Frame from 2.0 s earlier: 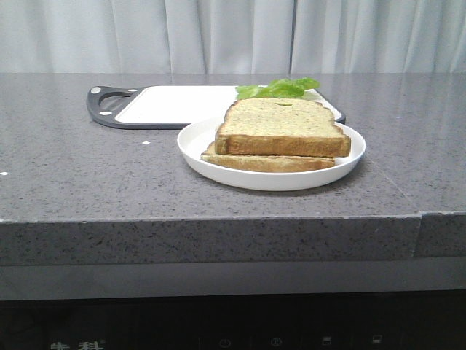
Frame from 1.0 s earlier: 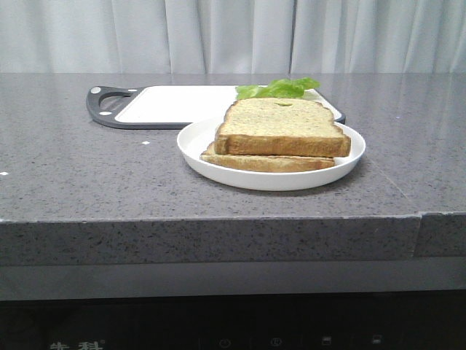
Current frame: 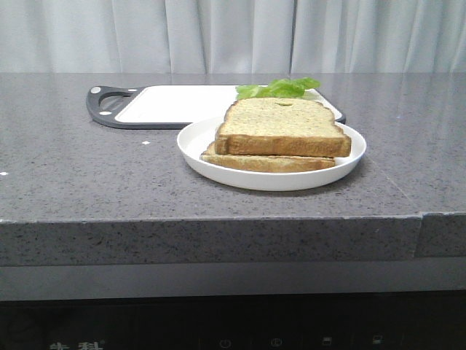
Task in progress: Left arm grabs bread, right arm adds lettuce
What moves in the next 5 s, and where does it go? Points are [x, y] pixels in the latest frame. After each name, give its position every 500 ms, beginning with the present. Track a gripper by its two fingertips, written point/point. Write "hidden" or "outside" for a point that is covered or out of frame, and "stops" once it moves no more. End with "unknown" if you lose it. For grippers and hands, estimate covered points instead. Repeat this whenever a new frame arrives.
top bread slice: [282, 128] [282, 128] [282, 128] [282, 128] [281, 127] [275, 121] [269, 115] [230, 63] [138, 28] [46, 28] [14, 31]
left gripper: outside outside [133, 64]/[220, 53] [214, 113]/[293, 111] [218, 127]/[290, 126] [222, 115]/[268, 113] [226, 104]/[247, 100] outside outside outside outside
right gripper: outside outside outside outside outside outside outside outside outside [337, 51]/[344, 58] [323, 62]/[330, 68]

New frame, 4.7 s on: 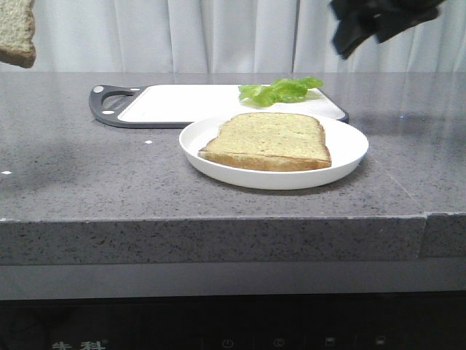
top bread slice: [13, 31] [14, 31] [15, 31] [15, 31] [15, 31] [15, 31] [15, 31] [23, 27] [177, 16] [230, 40] [253, 73]
green lettuce leaf: [278, 91] [279, 92] [281, 91] [282, 73] [277, 51] [273, 83] [269, 116] [268, 122] [268, 122] [267, 125] [266, 128]
right gripper: [337, 51]/[344, 58] [313, 70]/[320, 75] [294, 82]/[301, 86] [298, 59]/[305, 65] [296, 36]/[303, 43] [284, 60]/[292, 69] [272, 84]/[281, 95] outside outside outside outside

